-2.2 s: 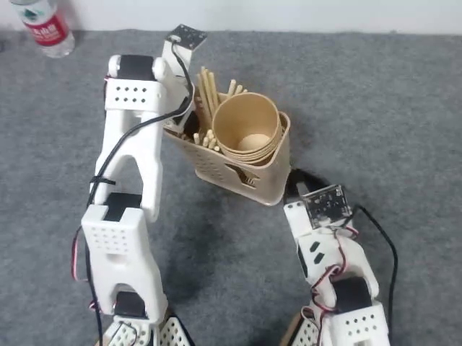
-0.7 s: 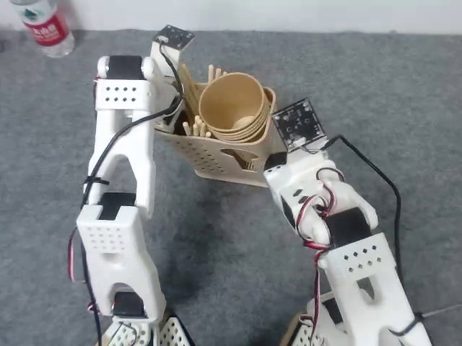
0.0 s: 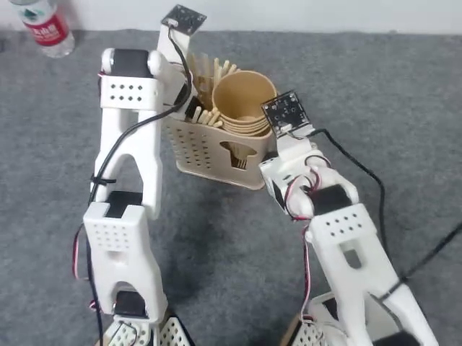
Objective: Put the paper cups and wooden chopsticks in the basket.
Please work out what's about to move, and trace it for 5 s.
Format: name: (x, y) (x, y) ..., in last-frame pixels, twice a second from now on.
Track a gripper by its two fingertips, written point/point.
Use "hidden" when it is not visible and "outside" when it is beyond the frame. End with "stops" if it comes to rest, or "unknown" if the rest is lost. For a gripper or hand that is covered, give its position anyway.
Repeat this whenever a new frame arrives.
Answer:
left gripper: (174, 130)/(195, 124) (170, 127)/(205, 116) (167, 130)/(202, 121) (167, 134)/(200, 127) (166, 134)/(200, 127) (150, 141)/(187, 132) (91, 106)/(131, 90) (70, 161)/(116, 140) (100, 211)/(146, 197) (121, 226)/(167, 210) (132, 233)/(177, 215)
right gripper: (266, 157)/(276, 153) (274, 157)/(284, 152) (274, 161)/(284, 157) (265, 160)/(275, 155) (266, 155)/(276, 150) (276, 155)/(287, 151) (294, 163)/(307, 158) (317, 187)/(330, 185) (334, 221)/(359, 216) (338, 227)/(357, 224) (338, 228)/(348, 228)

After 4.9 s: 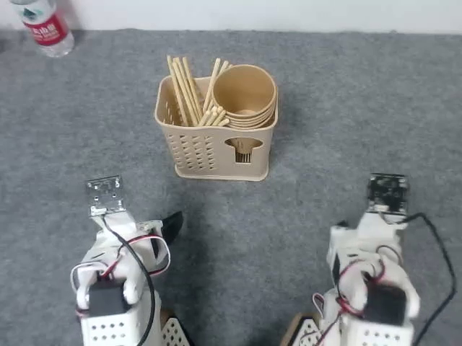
left gripper: (133, 232)/(181, 213) (130, 236)/(158, 226) (135, 237)/(153, 232) (145, 236)/(159, 235) stops
right gripper: (339, 226)/(349, 225) (334, 240)/(343, 239) (331, 245)/(341, 245) stops

